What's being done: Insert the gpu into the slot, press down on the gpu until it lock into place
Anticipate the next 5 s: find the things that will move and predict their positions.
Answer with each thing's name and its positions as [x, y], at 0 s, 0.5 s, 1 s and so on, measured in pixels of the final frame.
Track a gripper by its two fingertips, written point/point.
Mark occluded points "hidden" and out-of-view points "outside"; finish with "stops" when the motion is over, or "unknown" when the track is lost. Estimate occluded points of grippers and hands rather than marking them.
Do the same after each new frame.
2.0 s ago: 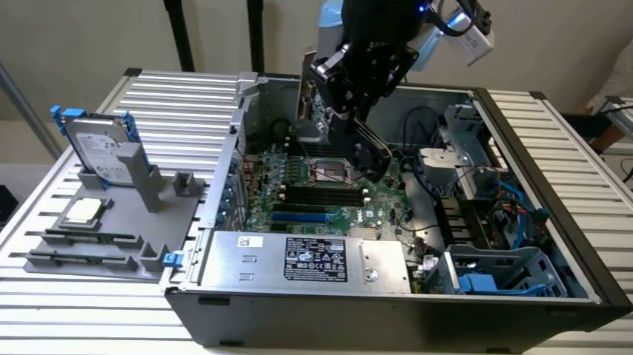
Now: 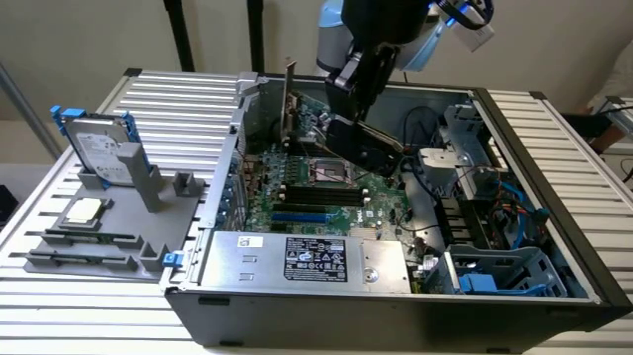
graphics card with black cooler: [343, 134] [343, 135] [343, 135] [343, 135] [344, 134] [344, 134] [344, 133] [344, 134] [340, 137] [331, 142] [326, 146]
gripper: [352, 128]/[345, 134] [352, 128]/[347, 135] [353, 128]/[349, 136] [354, 129]/[351, 137] [354, 129]/[352, 137] [354, 127]/[353, 136] [354, 125]/[354, 134] [354, 124]/[355, 134] [350, 127]/[351, 136] [341, 132]/[341, 141] [335, 137]/[336, 146]

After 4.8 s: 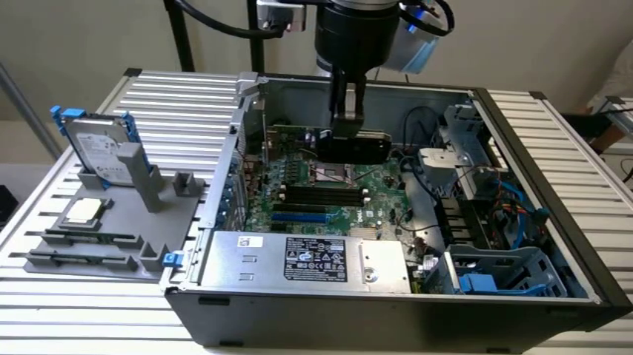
graphics card with black cooler: [327, 145] [325, 149] [322, 153] [321, 157] [320, 161] [318, 166] stops
gripper: [337, 135]/[338, 144] [334, 140]/[335, 149] [332, 143]/[332, 153] [331, 148]/[331, 157] [330, 153]/[330, 162] [328, 158]/[328, 168] stops

